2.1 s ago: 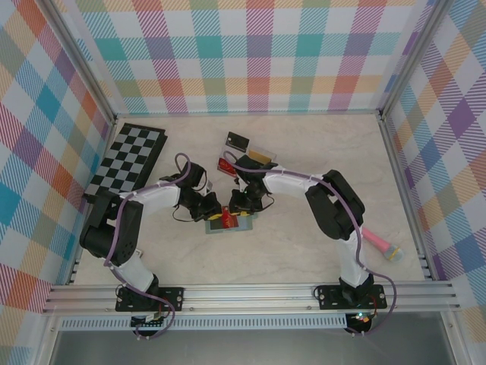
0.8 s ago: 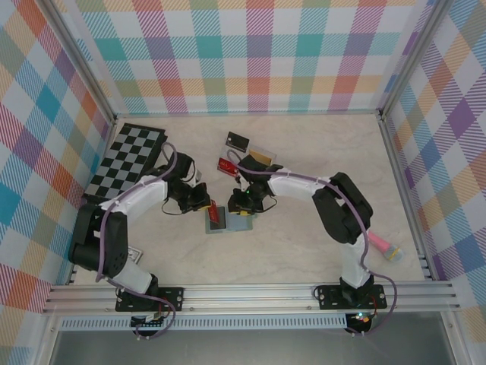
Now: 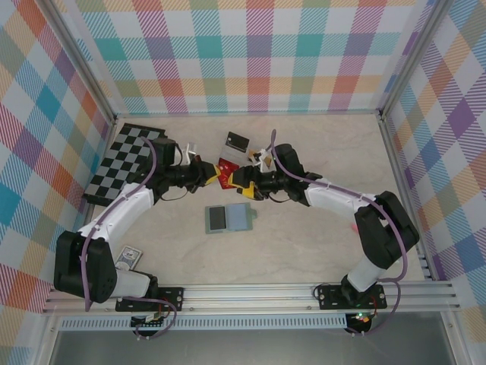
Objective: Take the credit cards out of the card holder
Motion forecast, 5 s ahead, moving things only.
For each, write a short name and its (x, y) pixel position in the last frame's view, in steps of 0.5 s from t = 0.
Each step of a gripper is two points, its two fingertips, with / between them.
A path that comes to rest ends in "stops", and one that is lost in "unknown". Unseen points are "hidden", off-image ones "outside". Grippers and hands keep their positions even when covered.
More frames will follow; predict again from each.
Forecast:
red credit card: (225, 177) (223, 173) (225, 167) (226, 161) (227, 159) (228, 162) stops
robot's left gripper: (219, 173)/(219, 173) (217, 170)/(217, 170) (216, 172)/(217, 170) (187, 192)/(205, 178) (176, 199)/(198, 185) (176, 203)/(198, 189) (177, 205)/(199, 192) (178, 205)/(200, 192) (178, 206)/(200, 193) (184, 209)/(204, 195) (188, 212)/(206, 197)
robot's right gripper: (229, 182)/(238, 190) (228, 175)/(231, 181) (230, 176)/(230, 176) (233, 164)/(233, 164) (231, 160)/(231, 160) (231, 159)/(231, 159) (235, 164)/(235, 164) (233, 164)/(235, 162) (232, 160)/(237, 155) (247, 173)/(258, 173) (222, 207)/(233, 208)

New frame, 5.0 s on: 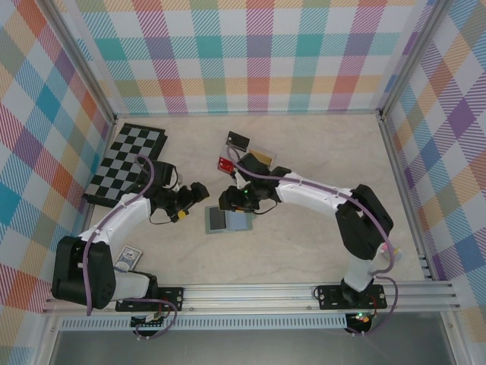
robot's left gripper: (188, 212)/(206, 197) (188, 210)/(203, 198) (193, 209)/(202, 202) (204, 213)/(208, 210) (207, 216)/(209, 215) stops
robot's right gripper: (222, 207)/(233, 209) (220, 212)/(225, 213) (223, 217)/(227, 217) (224, 216)/(227, 217) (225, 216)/(227, 216) (225, 217)/(227, 217) (224, 218)/(227, 218) (225, 218)/(226, 218) (229, 218)/(229, 218) (226, 218)/(230, 219) (225, 219)/(228, 219)

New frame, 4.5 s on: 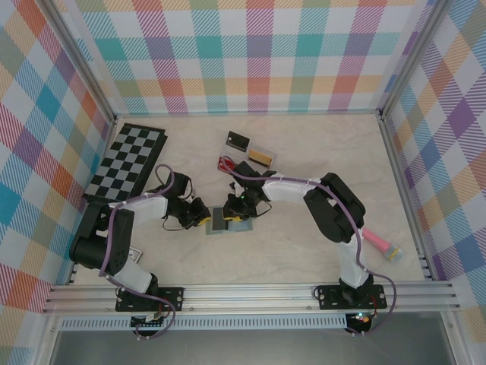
black credit card: (220, 218) (224, 216) (228, 214) (234, 210) (238, 202) (237, 183) (235, 174) (233, 167) (230, 157) (229, 152) (231, 149)
robot's left gripper: (208, 220)/(210, 219) (208, 220)/(210, 219) (208, 220)/(211, 217) (205, 218)/(210, 215) (202, 209)/(216, 198) (218, 187)/(228, 173) (229, 169)/(231, 164) (229, 161)/(229, 161) (222, 147)/(222, 147) (222, 146)/(222, 146) (217, 158)/(219, 151)
robot's right gripper: (226, 218)/(230, 219) (225, 219)/(228, 219) (233, 215)/(233, 215) (240, 211)/(240, 211) (245, 202)/(245, 202) (246, 181)/(246, 181) (243, 175)/(243, 175) (242, 170)/(245, 174) (237, 165)/(240, 172) (236, 154)/(237, 159) (239, 162)/(239, 162)

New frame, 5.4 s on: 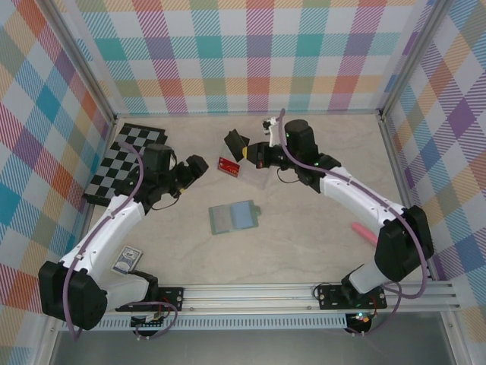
black credit card: (235, 145) (237, 139) (237, 132) (238, 136) (238, 138) stops
robot's left gripper: (188, 181)/(205, 166) (174, 190)/(196, 176) (175, 194)/(197, 179) (179, 197)/(200, 183) (179, 198)/(201, 184) (180, 198)/(202, 185) (182, 199)/(204, 185) (189, 211)/(208, 197) (202, 213)/(214, 204) (209, 216)/(217, 211) (212, 218)/(220, 214)
robot's right gripper: (243, 152)/(243, 152) (242, 142)/(242, 142) (245, 133)/(245, 133) (247, 138)/(247, 138) (246, 138)/(246, 138) (245, 138)/(247, 136) (254, 140)/(262, 137) (248, 191)/(260, 192) (233, 207)/(243, 208) (238, 213)/(248, 214) (238, 213)/(248, 214)

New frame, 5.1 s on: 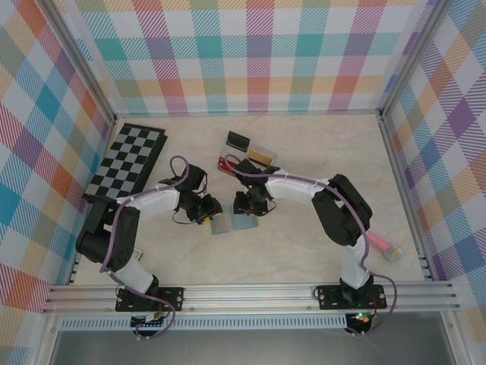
robot's left gripper: (212, 219)/(220, 214) (215, 218)/(219, 216) (213, 219)/(219, 216) (214, 219)/(217, 218) (217, 217)/(218, 216) (221, 215)/(224, 214) (221, 215)/(224, 214) (218, 215)/(221, 213) (224, 212)/(229, 209) (232, 210)/(239, 205) (234, 213)/(243, 207)
robot's right gripper: (238, 213)/(248, 214) (238, 213)/(247, 214) (238, 213)/(247, 214) (238, 213)/(247, 214) (238, 213)/(247, 214) (238, 214)/(246, 214) (237, 214)/(246, 214) (237, 214)/(245, 214) (235, 214)/(244, 215) (247, 197)/(257, 198) (251, 197)/(262, 199)

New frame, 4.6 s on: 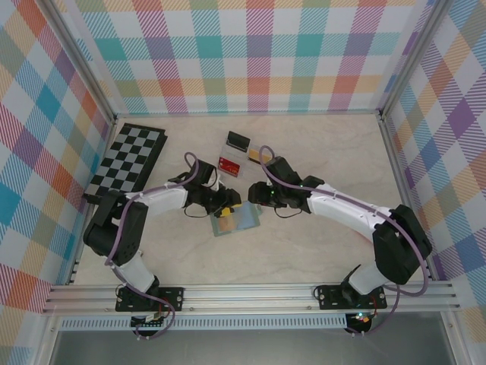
robot's left gripper: (234, 211)/(242, 205) (232, 211)/(241, 205) (199, 206)/(210, 196) (195, 213)/(208, 202) (200, 217)/(208, 209) (209, 214)/(214, 209) (216, 215)/(220, 211) (217, 216)/(221, 212) (218, 216)/(222, 211) (222, 213)/(225, 210) (224, 209)/(224, 208)
robot's right gripper: (251, 196)/(261, 198) (248, 199)/(258, 200) (226, 210)/(241, 207) (227, 220)/(246, 214) (231, 220)/(248, 213) (234, 219)/(248, 214) (235, 218)/(248, 213) (235, 218)/(248, 213) (235, 217)/(248, 214) (235, 217)/(247, 214) (236, 202)/(250, 201)

